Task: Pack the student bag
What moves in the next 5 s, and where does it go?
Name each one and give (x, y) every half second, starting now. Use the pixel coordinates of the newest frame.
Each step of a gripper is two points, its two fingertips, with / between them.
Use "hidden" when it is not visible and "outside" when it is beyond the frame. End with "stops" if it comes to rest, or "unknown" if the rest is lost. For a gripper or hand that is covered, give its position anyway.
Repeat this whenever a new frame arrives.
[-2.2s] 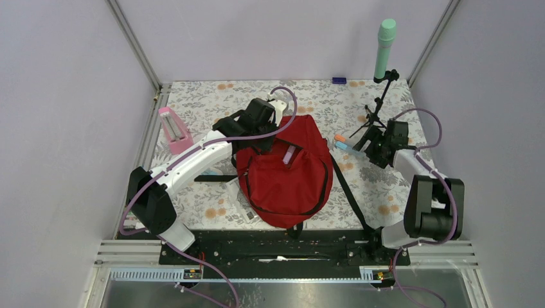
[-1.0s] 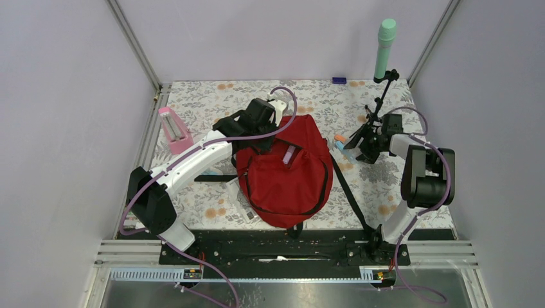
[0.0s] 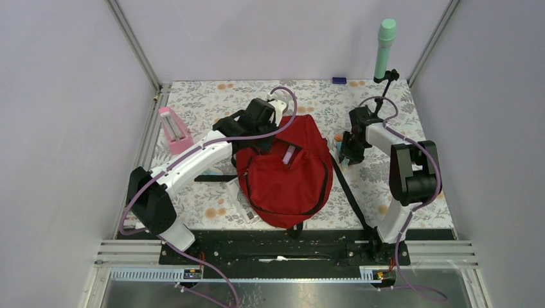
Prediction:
robot's left gripper: (270, 143)/(270, 143) (270, 143)/(270, 143) (270, 142)/(270, 143) (268, 142)/(268, 142) (267, 141)/(268, 142) (266, 140)/(266, 140) (262, 139)/(263, 139) (262, 137)/(262, 137) (260, 135)/(260, 136) (259, 134)/(259, 135) (249, 126)/(264, 130)
robot's right gripper: (340, 162)/(348, 164) (339, 163)/(347, 164) (339, 164)/(346, 165) (333, 164)/(341, 165) (335, 161)/(342, 163) (331, 162)/(340, 164) (328, 160)/(341, 165) (328, 149)/(347, 155) (331, 160)/(348, 166) (328, 155)/(340, 158) (329, 149)/(348, 153)

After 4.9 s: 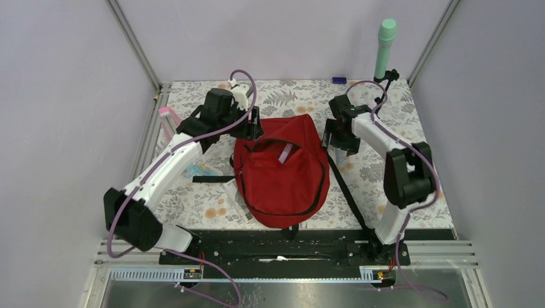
blue highlighter: (339, 156) (339, 156) (339, 156) (339, 156) hidden hidden hidden (337, 167) (321, 151) (284, 168) (274, 171)
robot's left gripper: (250, 128)/(264, 132) (304, 120)/(321, 126) (332, 146)/(346, 149) (335, 156)/(345, 159) (338, 159)/(341, 161) (328, 177)/(333, 180) (329, 177)/(337, 181) (330, 174)/(334, 176) (313, 161)/(317, 163) (269, 173)/(272, 175) (266, 176)/(270, 179)
robot's right gripper: (328, 150)/(347, 154) (364, 133)/(383, 145) (386, 132)/(404, 145) (385, 132)/(403, 145) (382, 131)/(399, 144) (367, 136)/(387, 147) (356, 145)/(376, 149) stops

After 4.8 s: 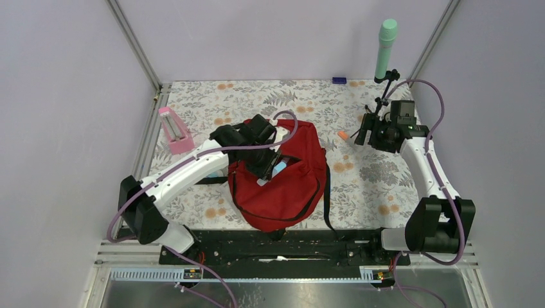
blue highlighter: (272, 174) (276, 166) (278, 163) hidden hidden (285, 165) stops
green microphone on tripod: (382, 78) (382, 78) (382, 78) (382, 78) (382, 78) (382, 78) (373, 74) (366, 70) (374, 75) stops
robot's left gripper: (265, 176)/(269, 178) (270, 167)/(274, 170) (275, 161)/(278, 163) (277, 159)/(280, 162) (276, 152)/(285, 164) (266, 142)/(280, 160) (253, 140)/(270, 157) stops
robot's right gripper: (355, 142)/(375, 147) (356, 143)/(376, 148) (357, 145)/(377, 149) (357, 145)/(377, 150) (358, 144)/(378, 149) (349, 145)/(367, 145) (349, 144)/(365, 138) (350, 149)/(363, 141) (350, 152)/(361, 145) (350, 151)/(354, 148) (348, 153)/(352, 149)

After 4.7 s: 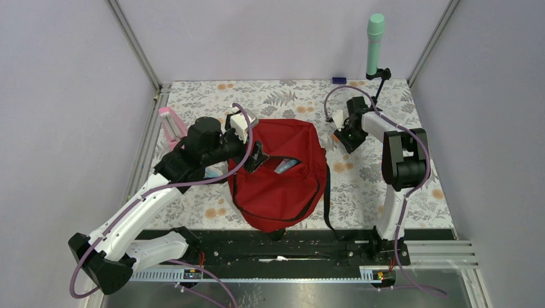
orange highlighter: (341, 144) (339, 130) (315, 159) (304, 176) (294, 178) (281, 172) (274, 164) hidden hidden (272, 160) (272, 160)
robot's left gripper: (251, 138)/(268, 155) (250, 140)/(268, 156) (246, 151)/(265, 165) (257, 154)/(267, 161) (263, 153)/(263, 153) (265, 154)/(265, 155) (266, 153)/(266, 153) (265, 152)/(265, 152) (250, 145)/(267, 154) (216, 152)/(241, 153) (189, 171)/(207, 158)
robot's right gripper: (349, 152)/(352, 149) (343, 144)/(348, 142) (316, 175)/(320, 174) (305, 190)/(308, 189) (294, 189)/(298, 190) (278, 181)/(283, 183) (273, 156)/(278, 158) (267, 153)/(274, 155) (267, 155)/(278, 156) (290, 165)/(310, 161) (301, 164)/(324, 158)

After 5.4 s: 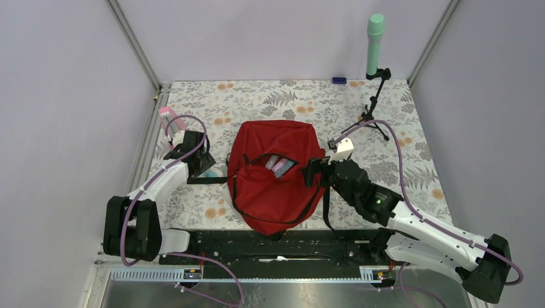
blue correction tape pack: (203, 171) (203, 170) (199, 165) (189, 144) (249, 164) (260, 167) (259, 168) (271, 160) (303, 162) (306, 176) (287, 188)
robot's left gripper: (195, 174)/(208, 164) (199, 174)/(208, 167) (199, 166)/(201, 164) (185, 145)/(188, 144) (247, 165)/(250, 166) (257, 167)/(260, 168) (256, 168)/(259, 170) (246, 163)/(265, 173) (241, 148)/(262, 163) (258, 152)/(264, 157) (261, 153)/(262, 153)
robot's right gripper: (302, 168)/(325, 162) (301, 171)/(323, 165) (302, 171)/(324, 164) (296, 174)/(318, 164) (273, 168)/(287, 163) (269, 164)/(275, 163) (264, 163)/(266, 164) (272, 160)/(272, 160) (314, 154)/(314, 154) (315, 176)/(315, 176) (295, 184)/(295, 184)

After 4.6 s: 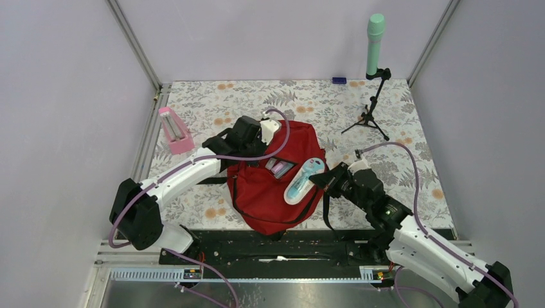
blue correction tape pack: (304, 180) (280, 190) (267, 179) (259, 182) (267, 174) (278, 166) (277, 156) (277, 150) hidden hidden (278, 149)
robot's right gripper: (310, 177)/(310, 177) (286, 186)/(286, 186) (273, 175)/(273, 175) (266, 180)/(266, 180) (276, 172)/(276, 172) (288, 162)/(288, 162) (289, 149)/(289, 149) (284, 140)/(284, 140) (277, 136)/(277, 136) (277, 136)/(283, 140) (294, 142)/(305, 147)

